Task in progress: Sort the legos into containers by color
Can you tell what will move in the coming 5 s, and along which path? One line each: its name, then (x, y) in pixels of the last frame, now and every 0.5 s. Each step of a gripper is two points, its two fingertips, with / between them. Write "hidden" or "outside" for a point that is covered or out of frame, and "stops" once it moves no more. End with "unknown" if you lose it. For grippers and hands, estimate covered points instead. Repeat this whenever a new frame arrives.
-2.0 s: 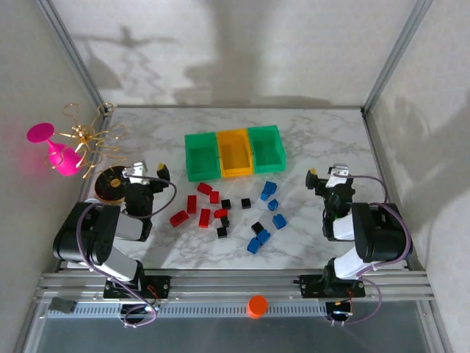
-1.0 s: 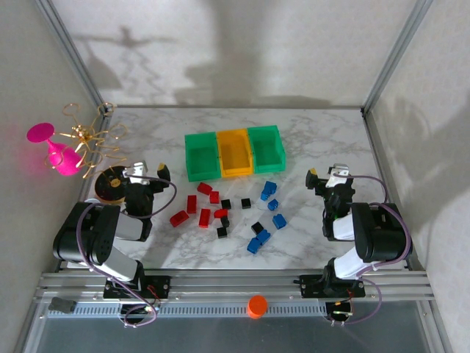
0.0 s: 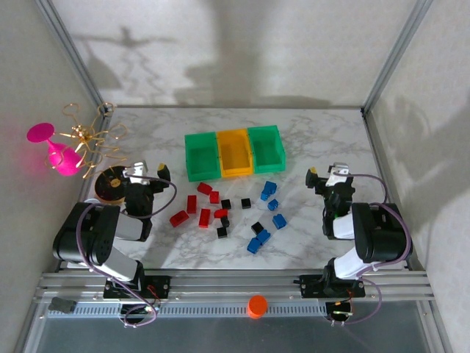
robot's left gripper: (135, 169)/(161, 165) (133, 163)/(159, 158) (137, 163)/(156, 152) (154, 183)/(172, 170) (173, 203)/(196, 194) (184, 201)/(205, 199) (185, 199)/(200, 199) (189, 200)/(197, 200) (189, 191)/(196, 191) (198, 158)/(205, 157) (199, 149)/(206, 148)
robot's right gripper: (314, 168)/(339, 171) (325, 152)/(350, 159) (324, 155)/(344, 168) (294, 168)/(315, 176) (259, 192)/(281, 194) (242, 202)/(264, 202) (242, 200)/(264, 199) (243, 199)/(265, 199) (241, 193)/(264, 192) (242, 178)/(265, 179) (243, 176)/(266, 178)

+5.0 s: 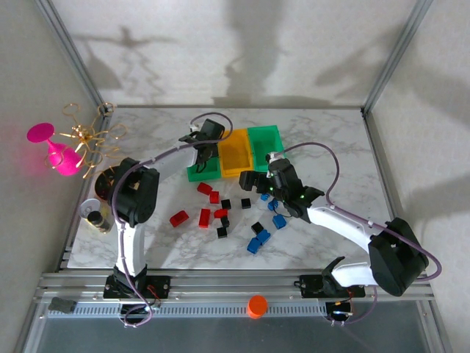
robot's left gripper: (199, 149)/(206, 148) (198, 148)/(209, 147) (188, 161)/(200, 158) (173, 202)/(188, 199) (171, 210)/(188, 206) (173, 216)/(192, 212) (175, 221)/(187, 218) (178, 220)/(185, 218) (183, 193)/(191, 191) (199, 160)/(207, 158) (202, 149)/(210, 147)
robot's right gripper: (243, 176)/(266, 178) (243, 176)/(266, 177) (241, 184)/(264, 182) (233, 204)/(254, 200) (229, 206)/(251, 202) (229, 207)/(251, 202) (229, 207)/(251, 203) (229, 207)/(251, 202) (231, 196)/(253, 193) (245, 178)/(267, 180) (248, 174)/(270, 177)

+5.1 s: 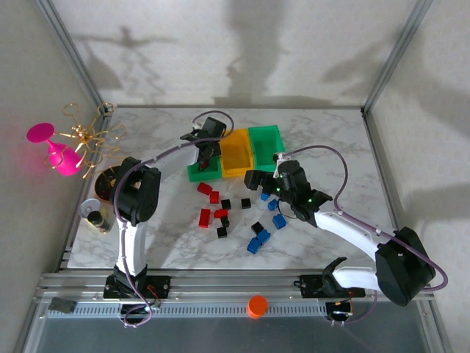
robot's left gripper: (201, 149)/(211, 147) (199, 147)/(211, 145) (197, 177)/(210, 174) (205, 196)/(218, 194) (209, 196)/(221, 194) (210, 194)/(218, 194) (208, 180)/(216, 180) (205, 151)/(212, 150) (200, 140)/(207, 138) (199, 136)/(210, 134) (193, 140)/(205, 138)
robot's right gripper: (248, 174)/(270, 177) (246, 175)/(268, 176) (241, 192)/(262, 190) (238, 204)/(259, 202) (240, 201)/(261, 199) (240, 201)/(261, 199) (239, 193)/(261, 192) (242, 183)/(264, 184) (244, 180)/(265, 182) stops

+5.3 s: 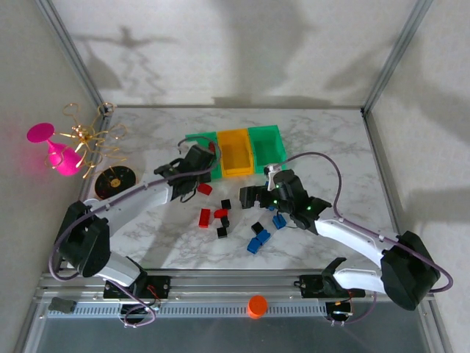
red sloped lego brick: (205, 188) hidden hidden hidden hidden hidden hidden hidden hidden (209, 159) (209, 159)
robot's left gripper: (191, 169)/(203, 167) (189, 194)/(202, 190) (198, 194)/(213, 187) (201, 189)/(214, 183) (201, 188)/(209, 185) (198, 192)/(205, 189) (200, 169)/(208, 167) (200, 156)/(208, 154) (199, 152)/(210, 150) (191, 157)/(203, 154) (189, 196)/(202, 194)
robot's right gripper: (242, 192)/(263, 190) (235, 204)/(257, 201) (238, 203)/(259, 200) (238, 202)/(259, 199) (238, 202)/(260, 198) (238, 201)/(260, 198) (242, 185)/(264, 185) (245, 177)/(266, 180) (245, 177)/(266, 179) (242, 184)/(263, 184) (230, 205)/(252, 201)

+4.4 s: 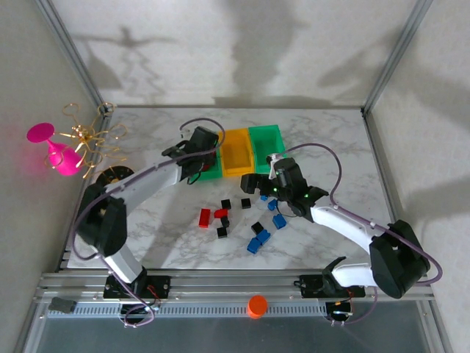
robot's left gripper: (192, 154)/(204, 151) (188, 189)/(201, 187) (195, 214)/(208, 213) (198, 220)/(210, 220) (198, 218)/(207, 218) (198, 183)/(207, 182) (196, 157)/(204, 156) (195, 152)/(206, 151) (193, 152)/(205, 150) (203, 189)/(219, 189) (211, 207)/(230, 206)
robot's right gripper: (243, 180)/(264, 181) (231, 202)/(253, 197) (233, 212)/(255, 208) (234, 210)/(257, 206) (234, 207)/(257, 203) (237, 195)/(260, 193) (242, 189)/(264, 188) (241, 188)/(263, 187) (240, 189)/(262, 188) (242, 201)/(263, 199) (245, 208)/(265, 208)

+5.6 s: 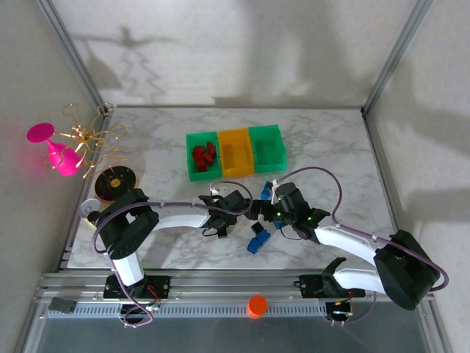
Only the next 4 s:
robot's left gripper: (213, 213)/(229, 213) (215, 212)/(227, 212) (215, 199)/(227, 198) (204, 159)/(217, 157) (199, 147)/(210, 145) (196, 145)/(212, 143) (179, 148)/(201, 140) (175, 185)/(200, 176) (182, 198)/(205, 191)
robot's right gripper: (245, 207)/(266, 207) (245, 208)/(266, 208) (244, 203)/(265, 202) (240, 191)/(261, 191) (240, 189)/(261, 189) (241, 189)/(262, 189) (243, 192)/(265, 191) (241, 200)/(261, 196) (236, 204)/(252, 200)

